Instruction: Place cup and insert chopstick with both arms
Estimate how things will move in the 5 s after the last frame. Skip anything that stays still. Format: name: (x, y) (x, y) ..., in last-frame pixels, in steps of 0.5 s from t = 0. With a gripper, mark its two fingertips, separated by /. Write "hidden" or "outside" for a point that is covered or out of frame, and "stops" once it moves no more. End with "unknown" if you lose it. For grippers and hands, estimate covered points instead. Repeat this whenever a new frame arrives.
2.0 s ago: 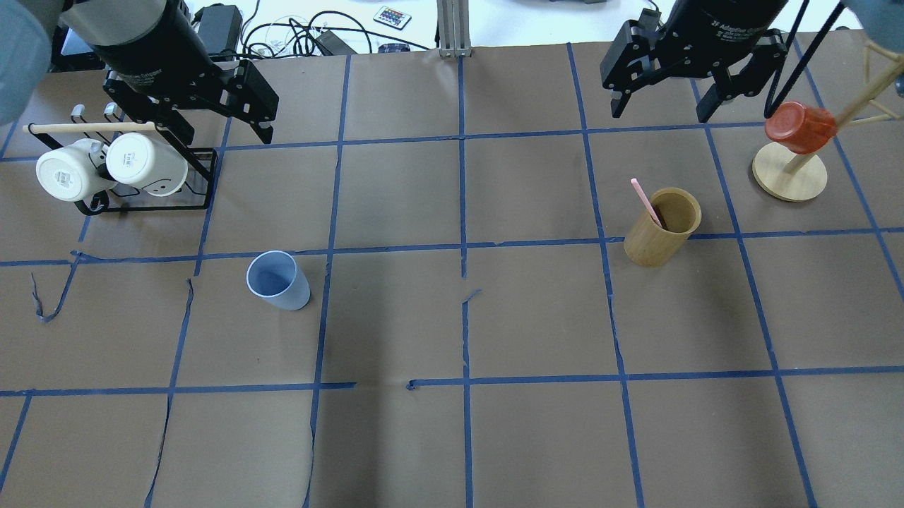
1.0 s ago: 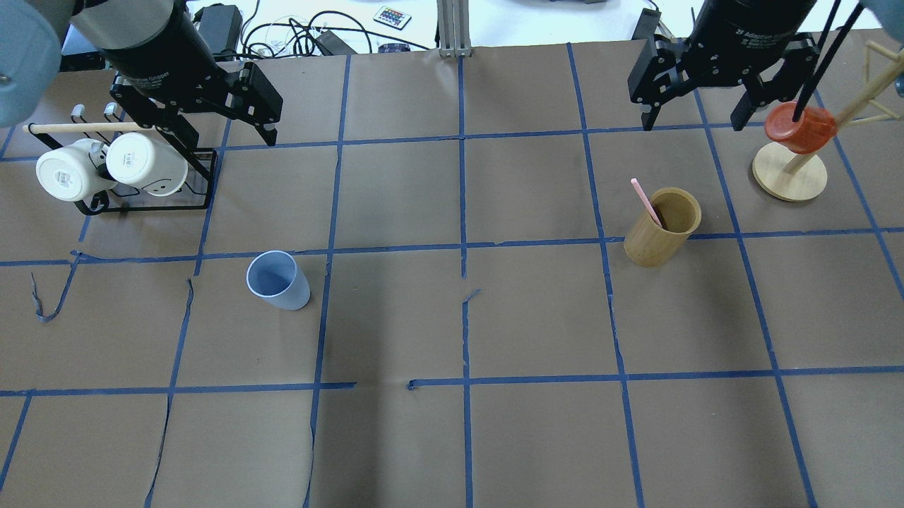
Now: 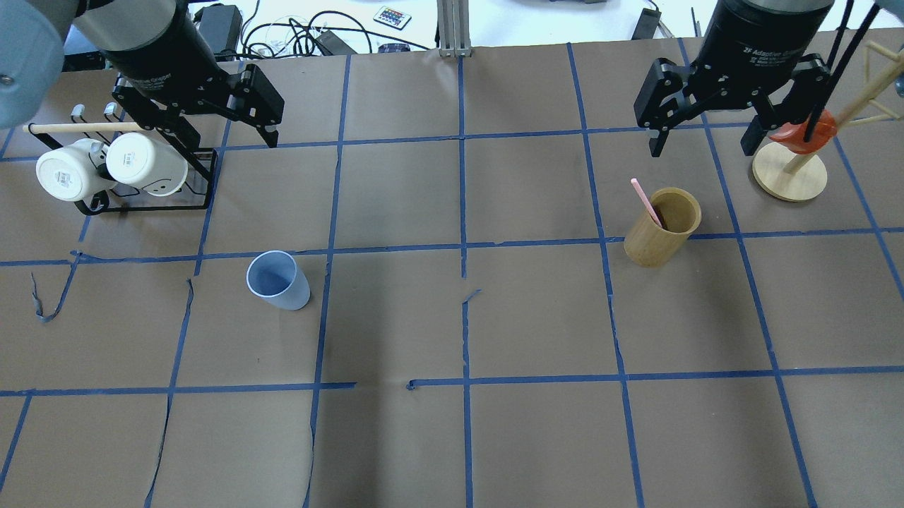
light blue cup: (278, 281) (278, 281) (278, 281) (278, 281) (278, 281) (278, 281) (276, 284) (279, 280) (351, 248) (427, 251) (468, 260)
pink chopstick: (650, 210) (650, 210) (650, 210) (650, 210) (650, 210) (650, 210) (650, 210) (650, 210) (649, 206) (652, 201) (647, 185)
bamboo holder cup: (661, 227) (661, 227) (661, 227) (661, 227) (661, 227) (661, 227) (661, 227) (661, 227) (648, 207) stops
robot's left gripper: (200, 145)/(272, 142) (205, 166)/(273, 163) (197, 232)/(254, 232) (204, 273)/(256, 272) (214, 276)/(263, 274) (225, 284)/(269, 281) (245, 288)/(258, 288) (270, 268)/(273, 268) (368, 252)/(371, 250) (444, 264)/(447, 263) (442, 270)/(445, 269)
robot's right gripper: (657, 152)/(742, 151) (659, 162)/(746, 165) (657, 136)/(738, 151) (638, 128)/(704, 154) (634, 143)/(685, 178) (627, 173)/(670, 212) (620, 179)/(654, 214) (625, 193)/(641, 209) (632, 192)/(636, 196) (634, 186)/(639, 191) (634, 167)/(638, 172)

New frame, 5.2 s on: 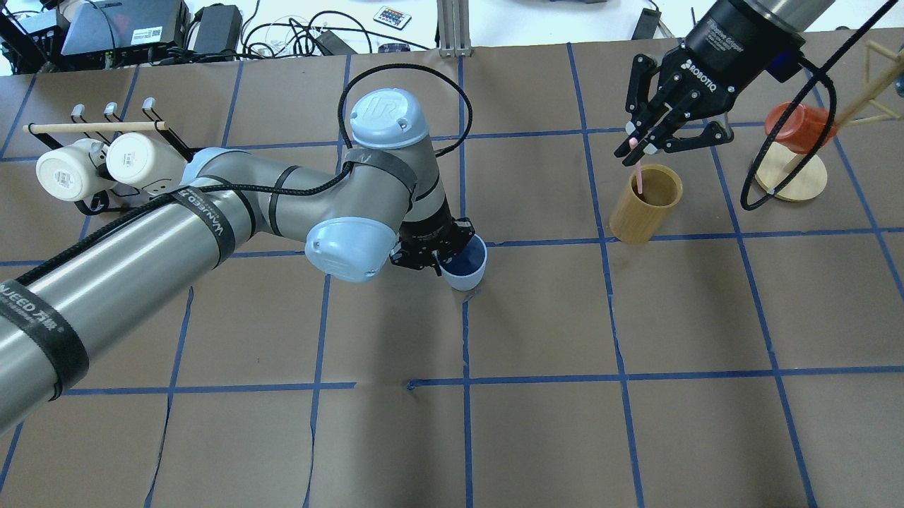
pink chopstick: (638, 171) (610, 161) (599, 164) (579, 165) (515, 176) (464, 212) (451, 247) (448, 257) (443, 266) stops
robot's left gripper: (439, 270)/(442, 269) (438, 271)/(441, 270) (421, 269)/(452, 257) (363, 232)/(418, 216) (259, 169)/(323, 164) (220, 152)/(288, 153) (220, 154)/(288, 156) (222, 152)/(290, 154) (225, 142)/(292, 144) stops
robot's right gripper: (623, 159)/(627, 164) (593, 154)/(597, 160) (584, 157)/(589, 163) (568, 153)/(572, 159) (492, 161)/(496, 168) (425, 187)/(429, 193) (419, 231)/(422, 236) (418, 226)/(430, 245) (428, 197)/(464, 250) (489, 165)/(545, 205) (588, 156)/(662, 173)

